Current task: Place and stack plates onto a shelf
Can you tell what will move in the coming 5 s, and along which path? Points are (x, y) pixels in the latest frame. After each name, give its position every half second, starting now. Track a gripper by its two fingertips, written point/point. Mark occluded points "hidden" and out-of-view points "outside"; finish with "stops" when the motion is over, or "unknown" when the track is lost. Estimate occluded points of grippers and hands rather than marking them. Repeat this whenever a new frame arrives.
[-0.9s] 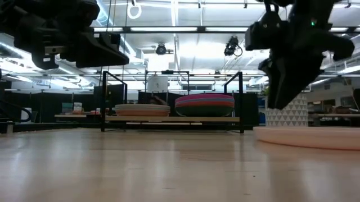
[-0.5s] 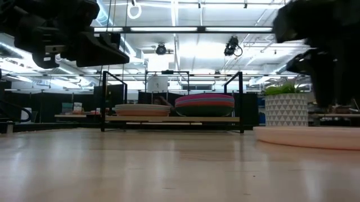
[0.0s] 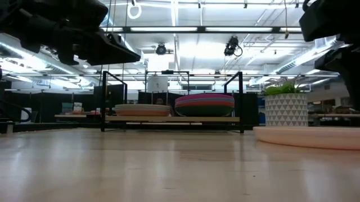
peach plastic plate: (329, 137) (329, 137) (323, 131) (289, 100) (248, 81) (219, 67) (208, 58) (177, 68) (152, 85) (147, 93) (144, 100)
robot's left gripper: (139, 57)/(136, 58) (141, 57)/(136, 58) (138, 68)/(132, 69) (159, 67)/(145, 80) (189, 60)/(175, 81) (190, 63)/(182, 78) (184, 73)/(182, 78) (160, 59)/(160, 62) (145, 84)/(144, 87) (145, 87)/(144, 93) (145, 81)/(145, 86)
robot's right gripper: outside outside outside (353, 87)/(352, 87) (285, 62)/(285, 62) (261, 48)/(259, 49) (255, 27)/(249, 32) (272, 21)/(269, 28) (268, 48)/(264, 51) (265, 50)/(261, 53) (264, 49)/(260, 52)

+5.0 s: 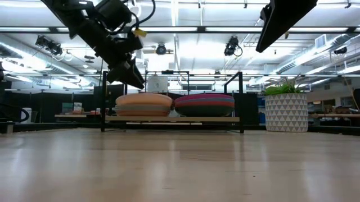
robot's left gripper: (145, 82)/(144, 87) (150, 90)/(150, 95) (154, 69)/(153, 69) (136, 53)/(134, 51) (112, 28)/(108, 23) (99, 19)/(94, 14) (87, 4)/outside outside stops
robot's right gripper: (264, 48)/(260, 52) (264, 49)/(260, 52) (270, 53)/(266, 56) (267, 61)/(264, 65) (253, 57)/(252, 63) (253, 48)/(252, 54) (262, 60)/(261, 66) (263, 53)/(263, 59) stops

